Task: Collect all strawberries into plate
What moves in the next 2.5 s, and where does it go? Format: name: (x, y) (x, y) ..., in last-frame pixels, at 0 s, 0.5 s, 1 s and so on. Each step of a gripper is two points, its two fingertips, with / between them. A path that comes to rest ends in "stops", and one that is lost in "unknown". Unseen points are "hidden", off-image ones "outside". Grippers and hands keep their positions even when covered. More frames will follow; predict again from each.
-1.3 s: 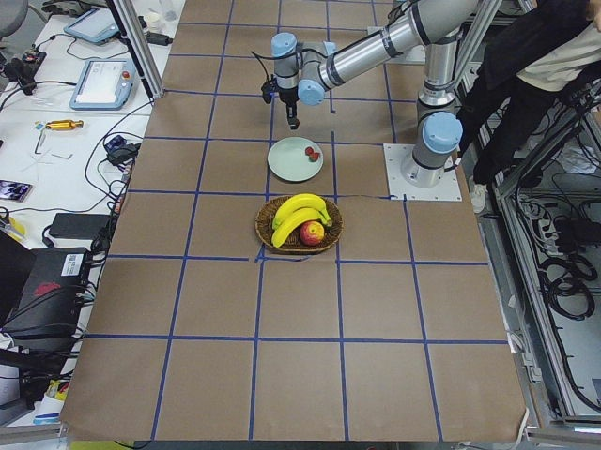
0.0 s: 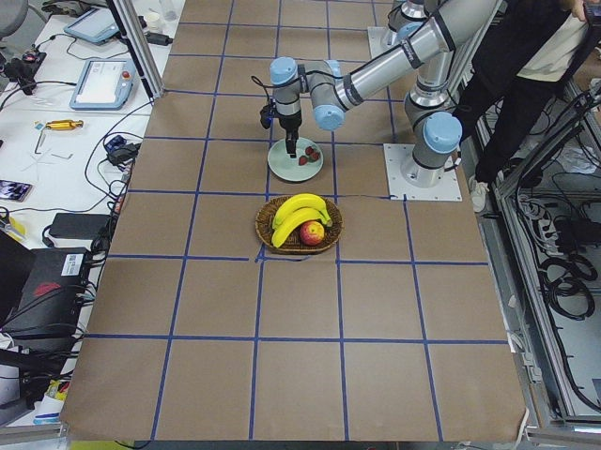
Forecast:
robot's left gripper: (294, 157)/(295, 141) (279, 125)/(282, 107) (275, 86)/(279, 67) (276, 71)/(279, 51) stops

